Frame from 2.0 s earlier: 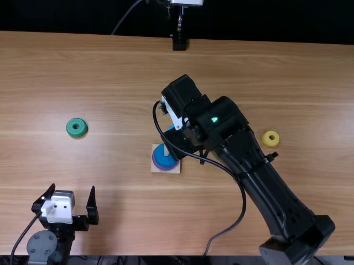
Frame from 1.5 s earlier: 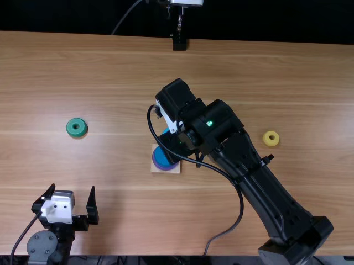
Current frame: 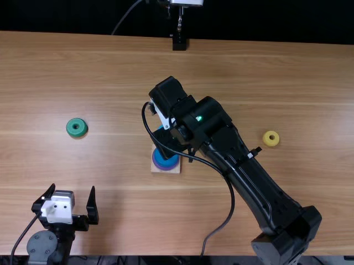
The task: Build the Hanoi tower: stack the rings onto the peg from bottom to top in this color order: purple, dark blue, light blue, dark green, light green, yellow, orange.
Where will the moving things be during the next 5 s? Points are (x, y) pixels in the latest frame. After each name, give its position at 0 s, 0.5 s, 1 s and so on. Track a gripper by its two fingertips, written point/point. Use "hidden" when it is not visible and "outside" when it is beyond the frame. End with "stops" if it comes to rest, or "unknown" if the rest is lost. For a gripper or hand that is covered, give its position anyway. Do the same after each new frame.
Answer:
light blue ring: (167, 135) (166, 145) (166, 152) stops
robot's right gripper: (159, 146)/(179, 133) (151, 152)/(175, 136) (146, 150)/(175, 131) (164, 116)/(198, 100) (220, 109)/(259, 101) (269, 148)/(308, 150) (261, 177)/(298, 178) (258, 180)/(294, 182) stops

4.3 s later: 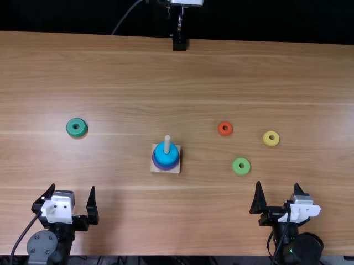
robot's left gripper: (57, 185)/(94, 188) (57, 185)/(94, 188) (59, 186)/(96, 189) (46, 185)/(85, 185) (30, 153)/(75, 153) (42, 146)/(80, 144) (50, 135)/(85, 132) (56, 128)/(88, 125) (59, 130)/(90, 128) (61, 129)/(87, 128) (63, 126)/(84, 126)

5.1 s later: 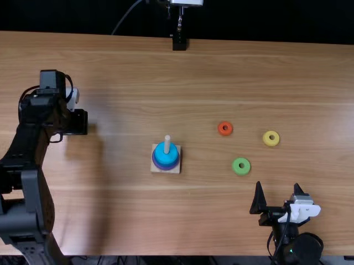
robot's left gripper: (63, 127)/(84, 127) (66, 127)/(89, 128) (97, 127)/(120, 133) (134, 117)/(157, 127) (147, 122)/(169, 132) (155, 127)/(177, 138) (156, 128)/(177, 139) (154, 138)/(175, 149) (152, 138)/(179, 151) (155, 112)/(187, 127) (83, 93)/(125, 101)

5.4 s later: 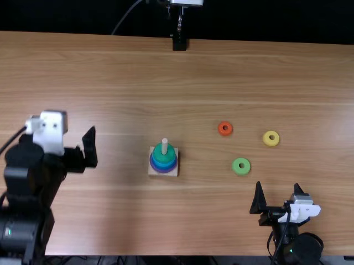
robot's left gripper: (52, 127)/(93, 129) (52, 176)/(90, 178) (55, 186)/(92, 186) (59, 189)/(95, 190) (58, 187)/(94, 188) stops
robot's right gripper: (258, 182)/(294, 183) (258, 182)/(294, 183) (258, 182)/(294, 183) (258, 182)/(294, 183) (258, 182)/(294, 183) (258, 182)/(294, 183) (258, 182)/(294, 183) (258, 182)/(294, 183) (261, 181)/(297, 183) (285, 167)/(326, 174) (264, 147)/(306, 147)

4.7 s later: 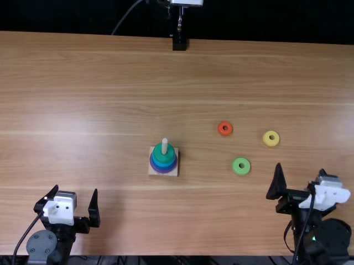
light green ring: (241, 166) (241, 166) (241, 166) (241, 166) (241, 166) (241, 166) (241, 166) (240, 167) (232, 168) hidden hidden
robot's right gripper: (277, 163)/(319, 167) (257, 143)/(298, 143) (241, 144)/(276, 145) (231, 154)/(263, 156) (228, 157)/(259, 159) (228, 161)/(259, 166) (228, 161)/(256, 165) (229, 162)/(246, 164) (219, 164)/(238, 164) (188, 146)/(208, 142) (170, 140)/(191, 133)

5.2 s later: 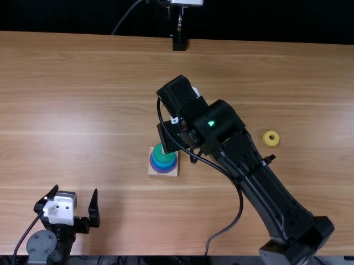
robot's right gripper: (162, 137)/(183, 130) (152, 139)/(172, 131) (150, 140)/(171, 132) (149, 141)/(170, 133) (140, 135)/(171, 124) (170, 118)/(205, 111) (217, 123)/(251, 122) (248, 131)/(281, 134) (259, 133)/(291, 139) (261, 126)/(292, 134) (257, 130)/(287, 138)

